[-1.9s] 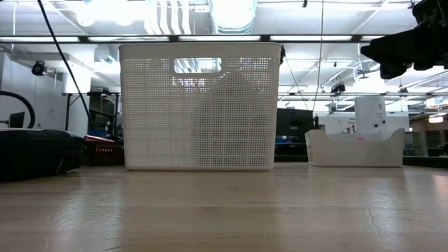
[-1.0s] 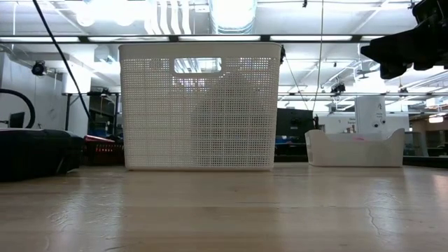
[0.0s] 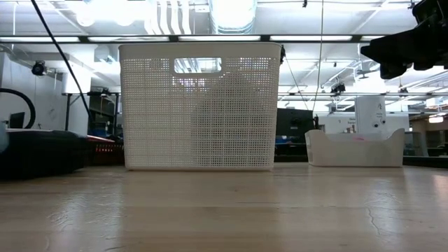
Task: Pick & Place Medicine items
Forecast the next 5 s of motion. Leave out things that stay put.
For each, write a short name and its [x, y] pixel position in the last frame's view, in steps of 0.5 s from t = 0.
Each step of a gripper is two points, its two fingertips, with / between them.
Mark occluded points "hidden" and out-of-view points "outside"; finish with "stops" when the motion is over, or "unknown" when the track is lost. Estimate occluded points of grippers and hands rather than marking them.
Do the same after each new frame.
light blue plastic packet: [1, 137] [2, 131] [2, 118] [4, 98] [62, 58] [120, 18] [153, 20] [169, 51] [186, 83] [176, 111] [171, 113]
white perforated basket: [199, 106] [199, 106] [199, 106] [199, 106] [199, 106] [199, 106] [199, 106] [199, 106] [199, 106] [199, 106] [190, 104]
left gripper: outside outside outside outside outside outside outside outside [179, 71]/[185, 73] [165, 99]/[171, 101] [157, 98]/[163, 99]

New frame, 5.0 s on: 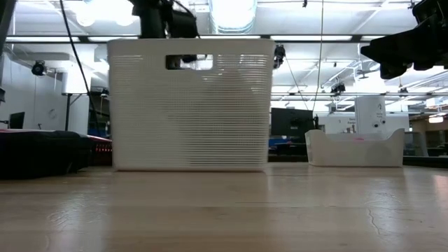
light blue plastic packet: [171, 113] [170, 116] [170, 119] [169, 122] [169, 126] stops
left gripper: [157, 98]/[163, 99] [157, 100]/[165, 101] [157, 102]/[166, 104] [158, 104]/[167, 106] [156, 101]/[172, 106] [156, 98]/[172, 103] [152, 66]/[172, 70] [196, 27]/[203, 30] [218, 5]/[220, 7] [181, 0]/[177, 4] [136, 13]/[137, 18]

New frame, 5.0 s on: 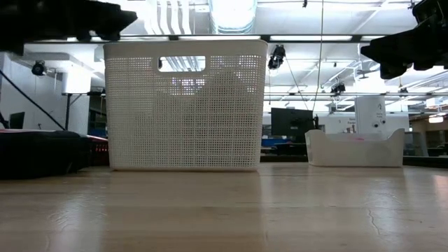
left gripper: [136, 13]/[137, 18] [115, 27]/[115, 32] [106, 34]/[106, 39] [109, 45]/[109, 49] [109, 49]/[110, 53] stops

